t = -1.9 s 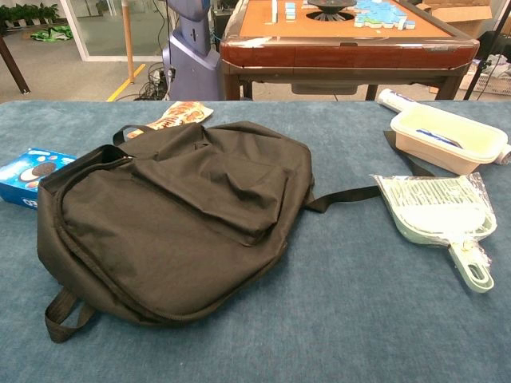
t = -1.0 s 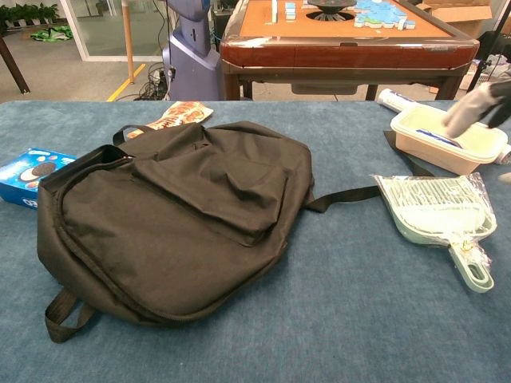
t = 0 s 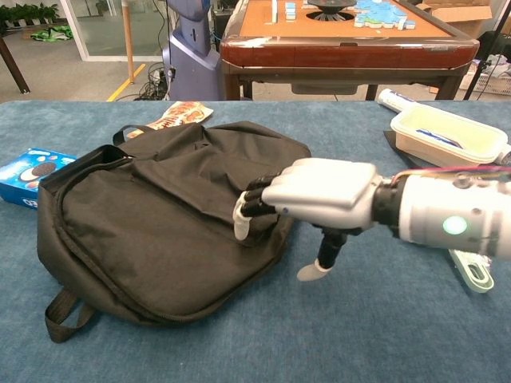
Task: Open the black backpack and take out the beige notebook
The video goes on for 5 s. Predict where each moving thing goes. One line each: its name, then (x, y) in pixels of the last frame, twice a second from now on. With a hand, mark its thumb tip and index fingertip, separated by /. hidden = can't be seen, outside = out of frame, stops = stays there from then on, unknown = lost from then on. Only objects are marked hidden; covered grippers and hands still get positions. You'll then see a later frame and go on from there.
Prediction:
black backpack: (172, 220) (172, 220) (185, 221) (229, 222) (226, 223) (225, 223) (225, 223) (225, 223) (225, 222) (228, 214) (230, 202)
left robot hand: outside outside outside outside outside outside outside outside outside (0, 156)/(18, 125) (102, 175)/(121, 164)
right robot hand: (299, 277)/(241, 238) (270, 266)/(226, 238) (283, 236)/(275, 236) (347, 221)/(323, 213) (335, 291)/(259, 227) (313, 327)/(224, 244) (291, 320)/(214, 233) (275, 279)/(213, 208) (258, 222)/(237, 198) (268, 138)/(261, 128) (286, 102)/(284, 91)

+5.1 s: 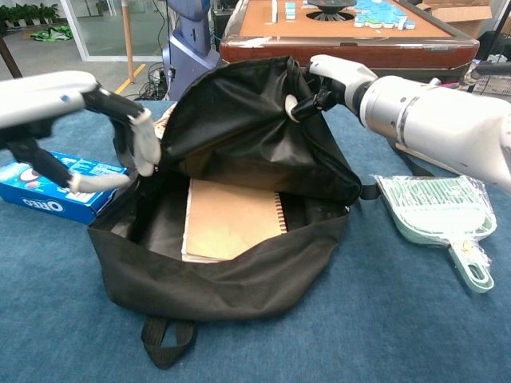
black backpack: (230, 199) (230, 199) (230, 199) (230, 199) (232, 200) (238, 200) (239, 200) (237, 204) (236, 208) (232, 215) (232, 221)
beige spiral notebook: (235, 220) (235, 220) (235, 220) (235, 220) (237, 220) (248, 218) (253, 216) (241, 199) (203, 146) (125, 83) (80, 60)
left robot hand: (127, 180)/(147, 173) (150, 223)/(176, 210) (160, 243)/(214, 214) (176, 248)/(234, 213) (188, 249)/(244, 212) (206, 240)/(245, 211) (219, 222)/(241, 217) (215, 181)/(229, 162) (163, 102)/(175, 81) (62, 15)/(77, 0) (21, 1)/(36, 0)
right robot hand: (290, 97)/(289, 86) (288, 101)/(288, 89) (291, 103)/(291, 91) (293, 103)/(293, 91) (295, 103)/(295, 91) (301, 104)/(301, 92) (307, 103)/(307, 91) (309, 110)/(309, 97) (307, 117)/(307, 104) (286, 149)/(279, 121) (291, 196)/(244, 107)

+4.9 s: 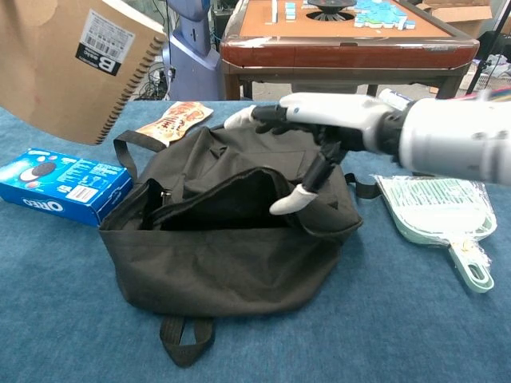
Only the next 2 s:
beige spiral notebook: (70, 57) (121, 70) (174, 134) (179, 178) (196, 207)
left robot hand: (4, 0)/(20, 0) (87, 5)/(100, 0) (164, 97)/(176, 77) (150, 175)/(187, 98) (27, 137)/(53, 60)
right robot hand: (271, 210)/(226, 125) (367, 140)/(318, 33) (414, 120)/(375, 20) (430, 117)/(395, 20) (495, 115)/(467, 53)

